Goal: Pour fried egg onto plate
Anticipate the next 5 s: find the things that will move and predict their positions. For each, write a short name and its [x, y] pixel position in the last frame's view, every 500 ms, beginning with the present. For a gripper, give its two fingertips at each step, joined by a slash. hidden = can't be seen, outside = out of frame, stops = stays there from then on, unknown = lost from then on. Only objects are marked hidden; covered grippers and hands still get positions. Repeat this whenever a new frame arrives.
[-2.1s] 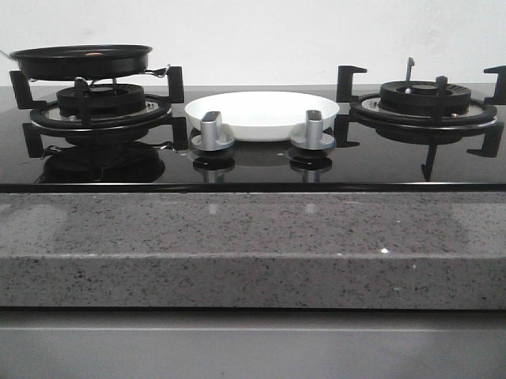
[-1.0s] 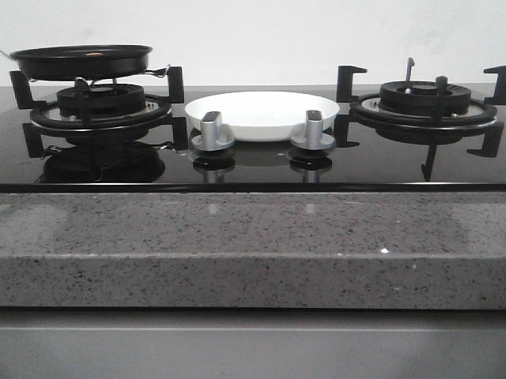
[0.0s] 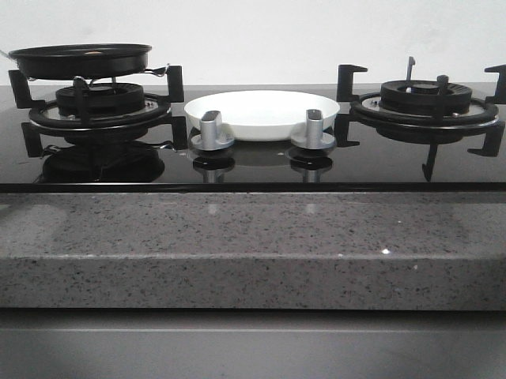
white plate: [262, 115] [262, 115] [262, 115] [262, 115] [262, 114] [263, 103] [270, 49] [283, 83] [278, 90] stops
robot's right gripper: outside outside outside [354, 39]/[382, 40] [313, 102]/[335, 101] [318, 97]/[320, 97] [332, 26]/[334, 27] [361, 65]/[363, 65] [355, 69]/[357, 70] stops

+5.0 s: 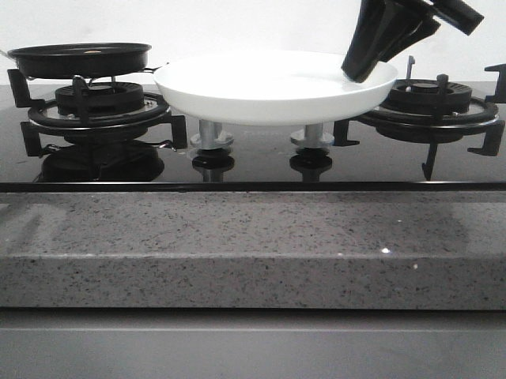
black frying pan: [81, 62] [83, 56] [91, 6] [193, 2] [233, 8] [246, 13] hidden [88, 9] [88, 38] [95, 60] [95, 60]
fried egg: [92, 58] hidden [98, 2] [198, 1] [242, 8] [292, 57] [303, 76] stops

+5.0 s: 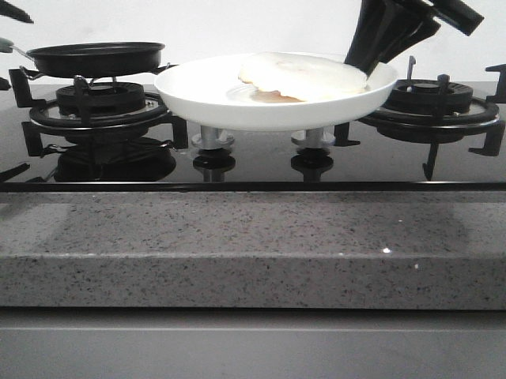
white plate: [276, 92] [276, 92] [276, 92] [272, 83] [260, 62] [272, 113] [269, 116] stops
fried egg: [303, 77] [303, 77] [303, 77] [298, 68] [282, 50] [288, 106] stops
robot's right gripper: [354, 69]/[356, 70] [354, 69]/[356, 70] [354, 69]/[356, 70] [354, 69]/[356, 70] [328, 35]/[330, 36] [333, 99]/[335, 100] [332, 81]/[347, 86] [356, 28]/[356, 28] outside outside outside

